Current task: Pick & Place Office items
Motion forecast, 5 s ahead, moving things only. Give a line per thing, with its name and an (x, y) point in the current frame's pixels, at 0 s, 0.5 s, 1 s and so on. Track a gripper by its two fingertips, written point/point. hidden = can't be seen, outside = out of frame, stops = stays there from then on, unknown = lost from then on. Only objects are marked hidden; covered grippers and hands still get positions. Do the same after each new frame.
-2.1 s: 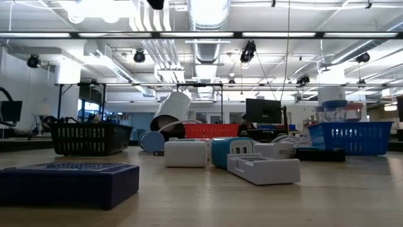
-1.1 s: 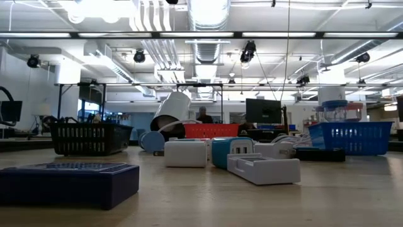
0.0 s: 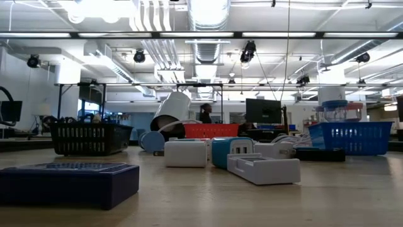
robot's left gripper: outside outside outside outside outside outside outside outside (121, 23)/(115, 17) (114, 32)/(113, 32) (114, 31)/(113, 30)

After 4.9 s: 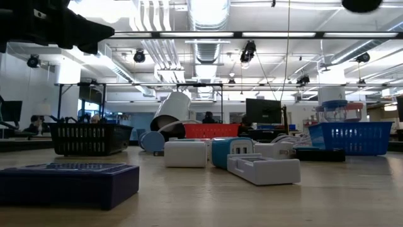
clear container with dark lid: (362, 1) (376, 57) (378, 84) (371, 92) (375, 110) (369, 113) stops
robot's left gripper: (114, 31)/(113, 30) (114, 31)/(113, 30) (114, 31)/(113, 30) (114, 31)/(113, 30) (114, 30)/(113, 30) (114, 31)/(113, 30) (114, 31)/(113, 30) (114, 30)/(113, 30) (114, 19)/(114, 18) (117, 16)/(117, 15) (124, 38)/(124, 37)
robot's right gripper: outside (390, 41)/(380, 47) (379, 83)/(374, 83) (364, 91)/(362, 92) (371, 113)/(369, 113) (365, 112)/(362, 114) (317, 59)/(318, 66) outside (295, 15)/(295, 15) (308, 30)/(308, 30) (309, 31)/(309, 31)

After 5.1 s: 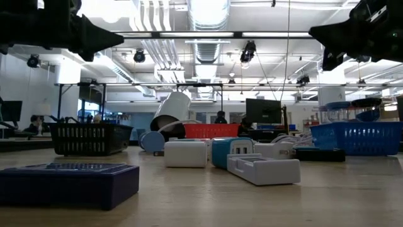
flat dark blue box: (66, 185) (66, 185) (66, 185) (66, 185) (66, 185) (66, 185) (66, 185) (66, 185) (70, 175) (78, 129) (88, 64)
robot's left gripper: (124, 39)/(124, 39) (123, 44)/(123, 43) (135, 57)/(134, 57) (143, 42)/(143, 42) (132, 76)/(131, 76) (132, 51)/(131, 49) (114, 88)/(85, 53) (102, 182)/(23, 202) (94, 196)/(58, 210) outside outside
robot's right gripper: (309, 30)/(309, 30) (310, 28)/(310, 28) (308, 32)/(308, 32) (307, 36)/(307, 36) (306, 39)/(306, 39) (303, 43)/(303, 43) (303, 45)/(303, 45) (302, 53)/(302, 53) (303, 60)/(303, 60) (302, 57)/(302, 57) (303, 41)/(303, 41)

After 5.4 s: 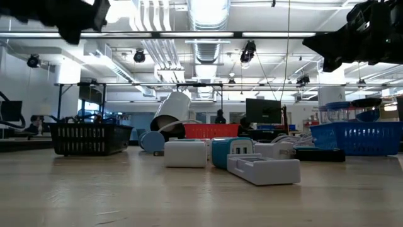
flat dark blue box: (96, 13) (89, 27) (98, 12) (165, 5) (202, 75) (204, 117) hidden hidden hidden hidden hidden
robot's left gripper: (104, 18)/(99, 11) (96, 31)/(91, 24) (105, 19)/(104, 12) (172, 16)/(174, 14) (209, 111)/(211, 111) (213, 141)/(214, 142) (209, 128)/(214, 130) (178, 31)/(175, 24) (124, 34)/(124, 34) (120, 63)/(120, 63) (117, 64)/(117, 64)

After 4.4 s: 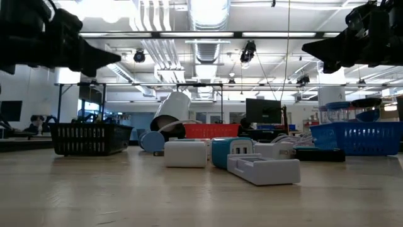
teal and white USB charger: (232, 153) (232, 153) (232, 153) (232, 153) (232, 153) (232, 153) (232, 153) (231, 154) (229, 144) (225, 92) (154, 8)
white rounded power adapter: (186, 154) (186, 154) (186, 154) (186, 154) (186, 154) (186, 154) (186, 154) (185, 154) (183, 154) (178, 154) (178, 154)
robot's left gripper: (120, 57)/(120, 57) (117, 64)/(117, 64) (117, 63)/(117, 63) (124, 58)/(124, 58) (162, 80)/(162, 80) (206, 98)/(199, 90) (248, 102)/(226, 99) (244, 154)/(212, 162) (239, 157)/(222, 162) (234, 99)/(221, 99) (162, 12)/(159, 5)
robot's right gripper: (302, 47)/(302, 47) (303, 42)/(303, 42) (302, 43)/(302, 43) (301, 45)/(301, 45) (299, 49)/(299, 49) (300, 48)/(300, 48) (299, 50)/(299, 50) (299, 52)/(299, 52) (299, 52)/(299, 52) (299, 54)/(299, 54) (298, 57)/(298, 57)

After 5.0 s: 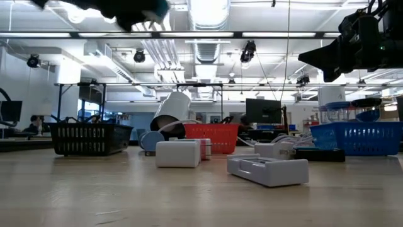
teal and white USB charger: (154, 8) (107, 39) (98, 47) (96, 52) (98, 32) (105, 56) (104, 98) (98, 118) (94, 134) (94, 140) (94, 140)
robot's left gripper: (162, 12)/(159, 5) (115, 41)/(112, 35) (104, 47)/(100, 41) (104, 54)/(100, 49) (105, 36)/(104, 29) (109, 61)/(109, 59) (108, 105)/(107, 106) (97, 129)/(93, 130) (100, 130)/(93, 132) (135, 66)/(128, 60) (134, 16)/(134, 16)

